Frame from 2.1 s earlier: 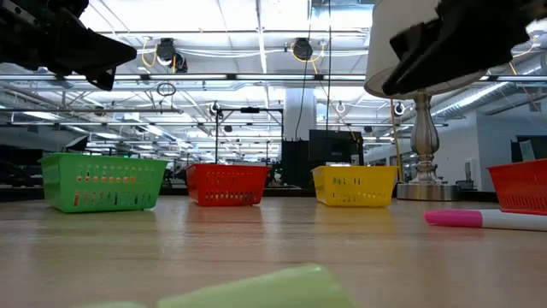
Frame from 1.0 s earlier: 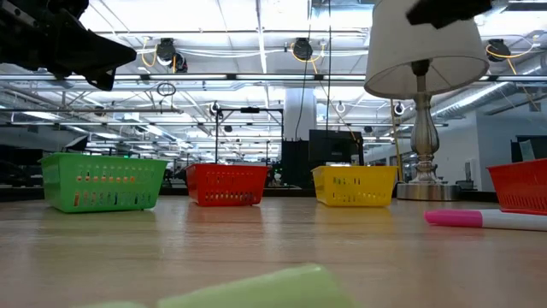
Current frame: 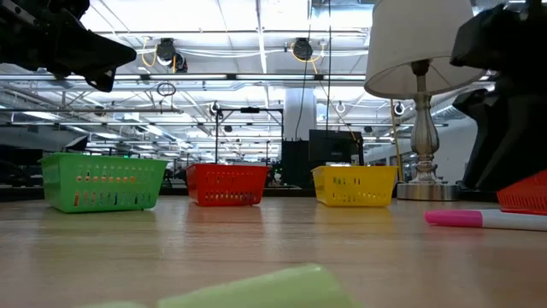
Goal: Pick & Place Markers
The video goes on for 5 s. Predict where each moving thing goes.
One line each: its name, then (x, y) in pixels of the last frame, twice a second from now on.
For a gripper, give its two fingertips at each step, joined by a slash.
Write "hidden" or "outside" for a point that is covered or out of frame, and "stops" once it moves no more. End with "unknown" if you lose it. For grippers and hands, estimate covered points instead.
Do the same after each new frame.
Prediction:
white marker with red cap: (487, 212) (480, 212) (480, 212) (480, 212) (478, 212) (476, 200) (500, 138) hidden hidden hidden hidden
robot's right gripper: (485, 175)/(475, 173) (498, 195)/(488, 192) (482, 167)/(473, 166) (492, 183)/(477, 182) (505, 214)/(485, 211) (475, 213)/(472, 212) (483, 132)/(478, 132) outside outside outside (519, 25)/(500, 31)

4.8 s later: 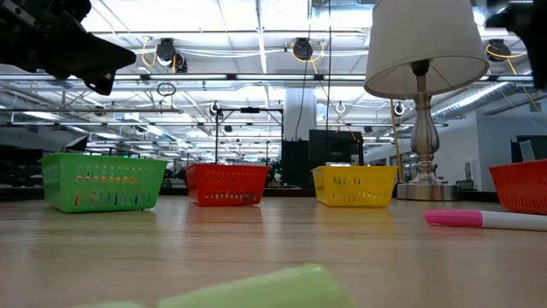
orange highlighter: hidden hidden hidden hidden hidden hidden (273, 241) (254, 220) (243, 149) (201, 94) (184, 74)
pale yellow highlighter: (239, 298) (239, 298) (239, 298) (239, 298) (239, 298) (239, 298) (81, 263) hidden hidden hidden hidden
robot's left gripper: (136, 54)/(135, 52) (142, 54)/(141, 53) (142, 61)/(141, 60) (141, 68)/(140, 67) (141, 71)/(139, 69) (141, 70)/(140, 69) (141, 70)/(140, 69) (141, 70)/(140, 69) (132, 72)/(123, 67) (149, 65)/(120, 49) (157, 63)/(131, 47)
robot's right gripper: outside/(545, 79) (495, 20)/(467, 29) outside outside outside outside outside (351, 263)/(347, 256) (290, 142)/(290, 139) (227, 93)/(229, 93) (211, 74)/(213, 75)

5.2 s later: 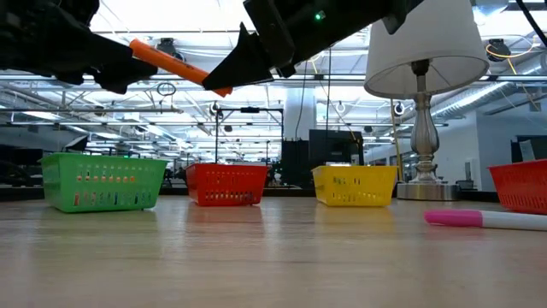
orange highlighter: (180, 68) (181, 70) (183, 72) (182, 70) (181, 86) (160, 115) (108, 106) (91, 146) (104, 187) (108, 190) (108, 190)
robot's left gripper: (159, 64)/(134, 48) (161, 59)/(140, 44) (159, 58)/(153, 53) (156, 54)/(150, 50) (157, 63)/(152, 60) (145, 89)/(141, 87) (98, 81)/(95, 75) (86, 130)/(86, 125) (83, 147)/(81, 132) (117, 55)/(110, 43) outside
robot's right gripper: (209, 76)/(212, 76) (210, 78)/(212, 79) (210, 79)/(212, 79) (207, 77)/(211, 78) (203, 71)/(210, 75) (212, 67)/(219, 74) (236, 56)/(240, 66) (241, 51)/(243, 62) (239, 57)/(242, 67) (240, 57)/(241, 65) (232, 25)/(229, 37)

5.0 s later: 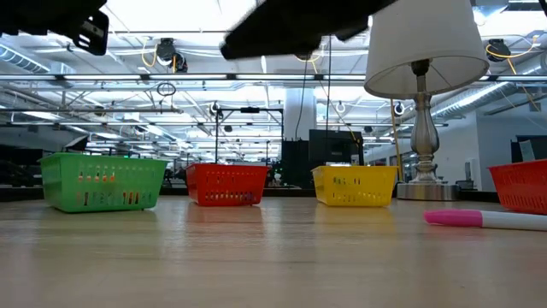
pale yellow highlighter: hidden hidden hidden hidden hidden hidden (84, 9) (92, 56) (107, 135) (109, 165) (109, 180)
robot's left gripper: outside (89, 15)/(85, 13) (38, 62)/outside outside outside outside (16, 79)/outside (104, 82)/(95, 83) (95, 155)/(86, 157) (118, 134)/(74, 141) outside
robot's right gripper: (232, 25)/(229, 37) (232, 62)/(232, 63) (305, 16)/(304, 17) outside outside outside (329, 6)/(329, 7) (329, 6)/(329, 7) (330, 9)/(330, 9) (330, 9)/(330, 9) (338, 6)/(338, 6)

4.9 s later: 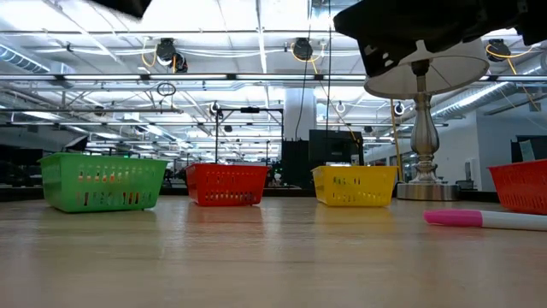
white marker with pink cap: (494, 220) (494, 220) (494, 220) (494, 220) (494, 220) (494, 220) (495, 219) (537, 110) (543, 127) hidden hidden
robot's left gripper: (144, 20)/(142, 20) outside (109, 29)/(109, 29) (112, 25)/(112, 25) (112, 26)/(112, 25) (112, 27)/(112, 27) (112, 27)/(112, 27) (112, 31)/(111, 31) (112, 30)/(111, 29) (112, 33)/(111, 33) (117, 44)/(116, 44)
robot's right gripper: (336, 7)/(336, 7) (329, 17)/(328, 17) (357, 45)/(357, 45) (448, 131)/(447, 131) (463, 174)/(450, 174) (504, 240)/(490, 235) (490, 223)/(488, 223) (545, 103)/(542, 103) outside outside outside/(542, 104)

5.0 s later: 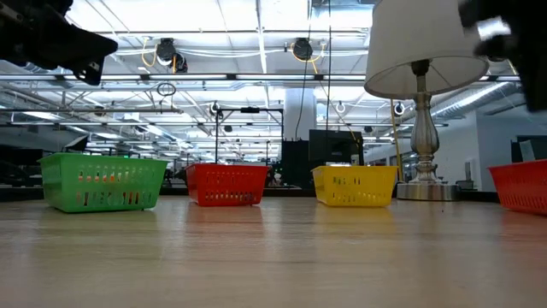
robot's left gripper: (117, 44)/(116, 44) (121, 30)/(121, 30) (131, 49)/(131, 49) (124, 38)/(124, 38) (124, 42)/(124, 42) (122, 65)/(122, 65) (120, 63)/(120, 63) (124, 68)/(124, 68) (128, 82)/(128, 82) stops
robot's right gripper: outside/(542, 104) outside outside (456, 17)/(456, 17) (453, 21)/(453, 21) (457, 17)/(457, 17) (461, 20)/(461, 20) (439, 57)/(439, 57) stops

